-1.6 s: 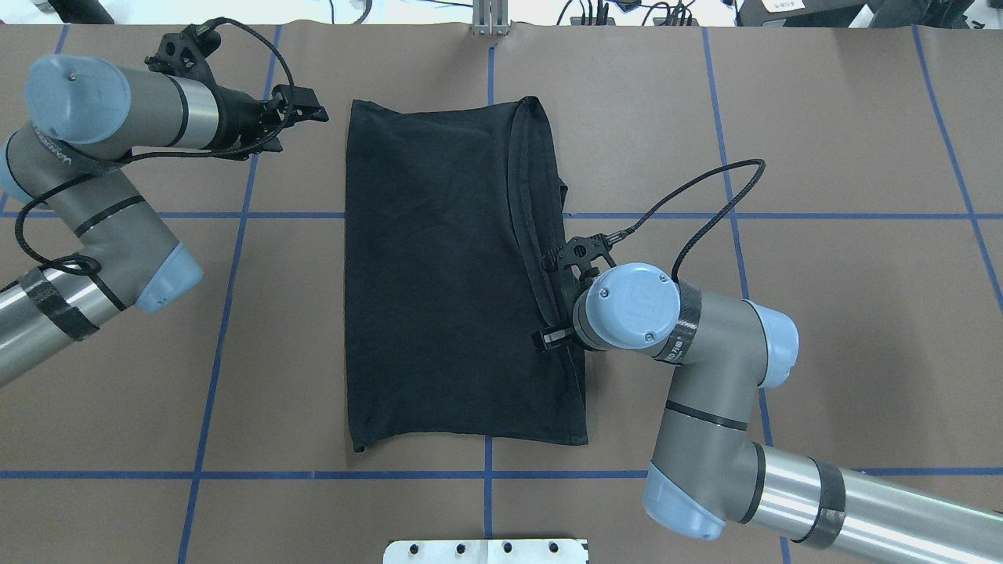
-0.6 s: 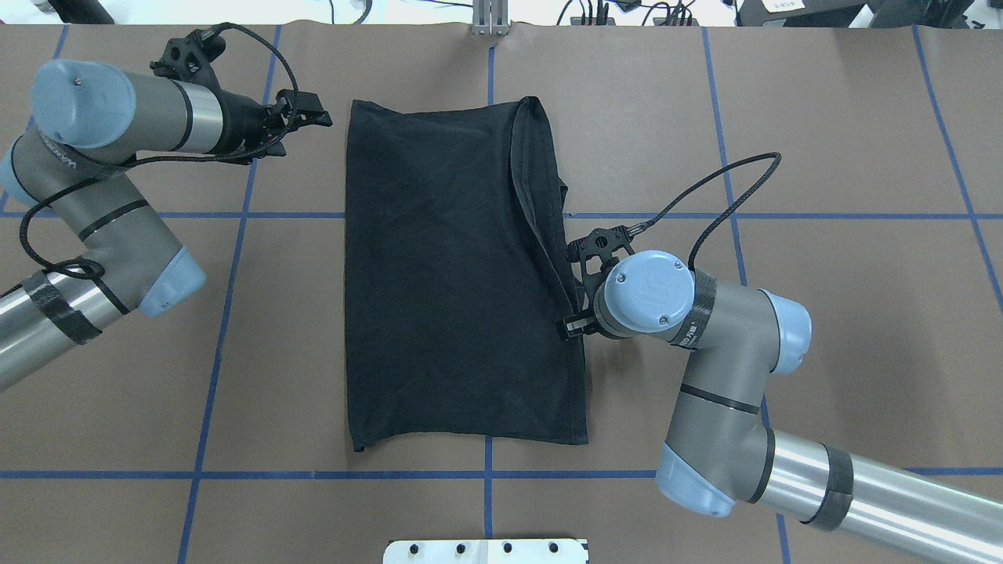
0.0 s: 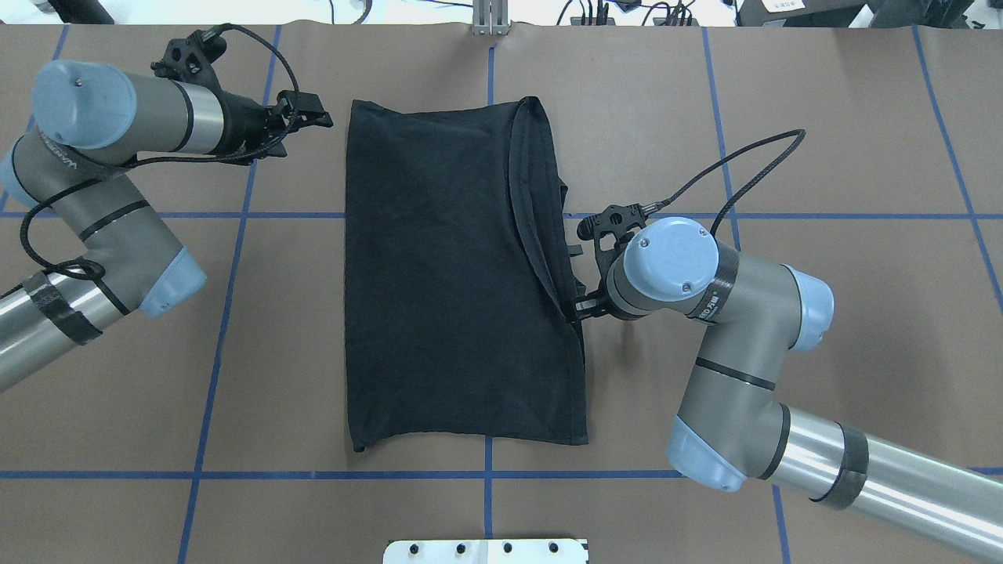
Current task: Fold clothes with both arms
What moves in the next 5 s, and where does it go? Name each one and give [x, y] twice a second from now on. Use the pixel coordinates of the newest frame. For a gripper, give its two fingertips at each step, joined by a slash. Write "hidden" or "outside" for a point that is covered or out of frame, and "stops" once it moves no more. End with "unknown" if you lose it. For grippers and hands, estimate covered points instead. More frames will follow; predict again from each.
robot's right gripper: [583, 314]/[637, 298] [560, 301]/[615, 285] [532, 293]/[586, 276] [529, 290]/[583, 274] [548, 286]/[601, 269] [570, 277]/[622, 259] [583, 258]/[635, 241] [546, 229]/[601, 212] [518, 202]/[570, 186] [520, 203]/[571, 187] [528, 206]/[578, 190]

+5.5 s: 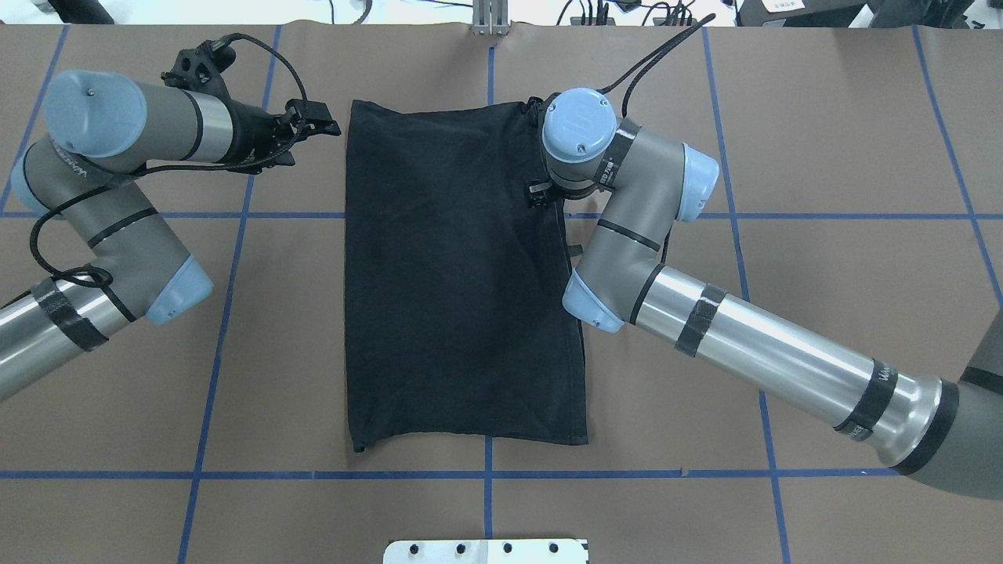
robot's left gripper: [295, 157]/[337, 129] [298, 155]/[340, 127] [305, 153]/[348, 125] [313, 178]/[355, 147] [330, 255]/[369, 218] [321, 348]/[358, 313] [323, 413]/[360, 379] [347, 431]/[384, 400] [357, 434]/[390, 408] [368, 428]/[389, 412] [372, 425]/[384, 416]
robot's right gripper: [548, 203]/[598, 188] [560, 194]/[611, 181] [554, 173]/[608, 164] [565, 192]/[622, 193] [575, 235]/[633, 240] [574, 267]/[627, 278] [569, 271]/[622, 287] stops

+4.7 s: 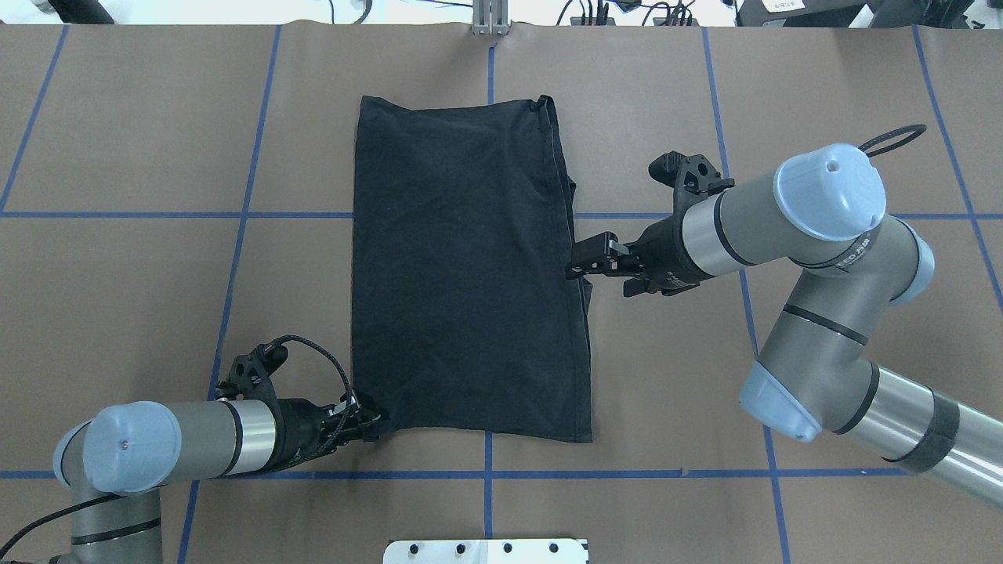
robot's left gripper: [370, 427]/[387, 414] [377, 422]/[380, 419] [384, 426]/[385, 425] [388, 426]/[389, 425] stops
robot's right gripper: [570, 274]/[623, 289] [570, 279]/[623, 295] [554, 306]/[606, 328] [534, 355]/[587, 378] [537, 382]/[592, 403] [547, 393]/[601, 412] [551, 402]/[606, 422] [550, 408]/[605, 428] [549, 412]/[601, 431] [555, 414]/[603, 431] [555, 415]/[610, 434]

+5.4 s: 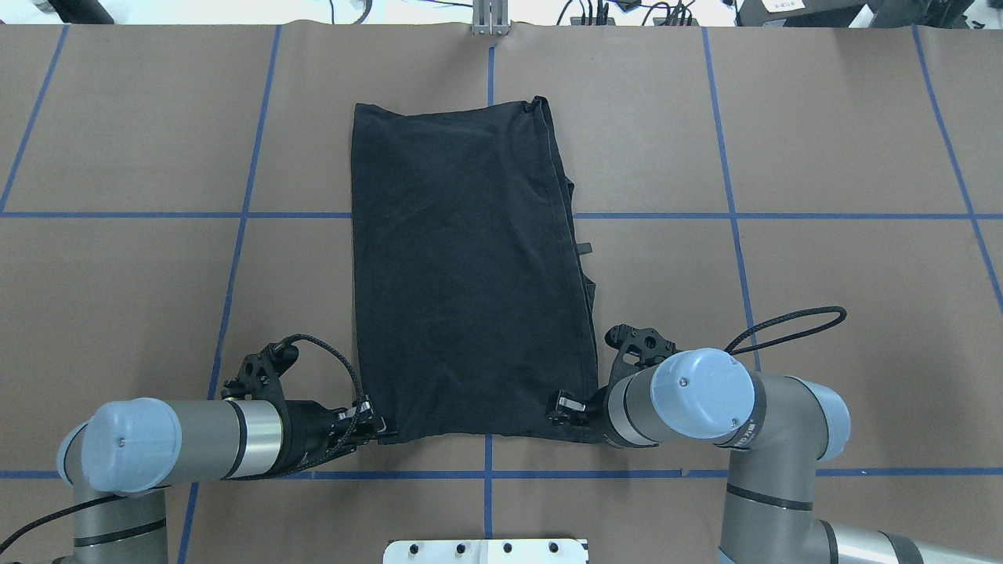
black shirt: [469, 274] [469, 274] [469, 274] [468, 277] [467, 292] [475, 324] [479, 356] [480, 349] [481, 318] [481, 288] [479, 275]
robot's left gripper: [392, 427]/[394, 426] [392, 426]/[393, 425] [392, 426]/[393, 425] [394, 426]/[395, 425] [387, 432]/[388, 431] [368, 451]/[369, 450] [374, 504]/[375, 503] [376, 507]/[377, 506] [363, 402]/[365, 401] [390, 276]/[391, 274] [368, 190]/[370, 188]
robot's right gripper: [555, 417]/[605, 434] [559, 420]/[596, 433] [565, 422]/[583, 429] [570, 424]/[572, 425] [580, 440]/[582, 441] [600, 485]/[602, 486] [600, 534]/[602, 535] [598, 492]/[600, 493] [594, 382]/[595, 383] [593, 294]/[595, 295] [585, 224]/[586, 225]

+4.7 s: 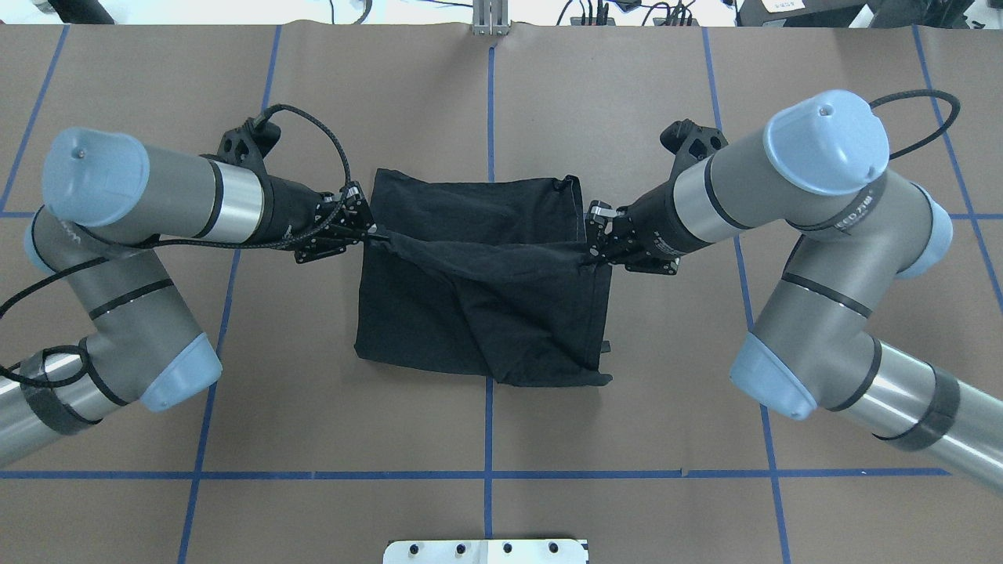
black shirt: [481, 279] [478, 273] [472, 254] stops
robot's left gripper: [384, 238]/[386, 236] [369, 174]/[371, 173] [378, 166]/[379, 165] [381, 167]/[383, 165] [371, 173]/[393, 154] [361, 174]/[401, 138] [359, 173]/[401, 139] [334, 187]/[376, 158] [324, 193]/[366, 165] stops
robot's right gripper: [589, 263]/[591, 264] [583, 206]/[584, 207] [570, 178]/[572, 179] [567, 173]/[569, 175] [560, 152]/[595, 175] [549, 144]/[599, 172] [510, 200]/[565, 197] [496, 232]/[546, 213] [493, 234]/[532, 217] [498, 242]/[529, 227] [502, 252]/[531, 238]

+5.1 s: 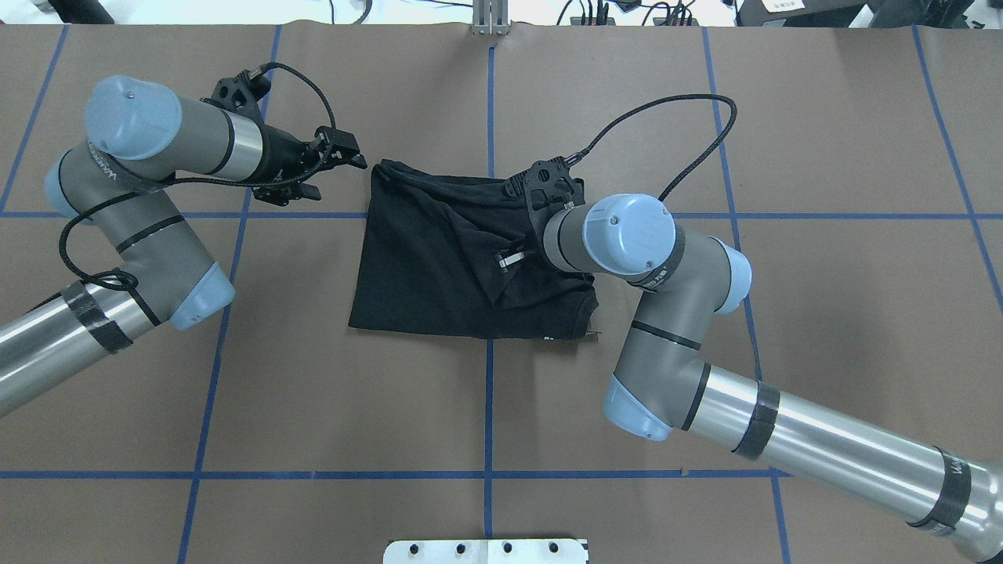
black shirt: [473, 257] [473, 257] [473, 257] [473, 257] [473, 256] [473, 255] [476, 254] [481, 250] [488, 246] [494, 241] [497, 240]
robot's left gripper: [321, 192]/[363, 164] [321, 192]/[363, 163] [321, 192]/[363, 163] [321, 192]/[364, 163] [323, 191]/[365, 162] [325, 190]/[367, 162] [324, 191]/[366, 162] [324, 191]/[366, 163] [324, 192]/[366, 163] [323, 192]/[365, 164] [307, 174]/[350, 147]
robot's right gripper: [503, 254]/[531, 240] [505, 256]/[529, 244] [508, 257]/[530, 246] [520, 249]/[520, 248] [523, 223]/[523, 223] [547, 207]/[547, 207] [559, 200]/[559, 200] [582, 176]/[582, 175] [581, 163]/[583, 162] [565, 157]/[595, 146] [610, 132]/[664, 118]

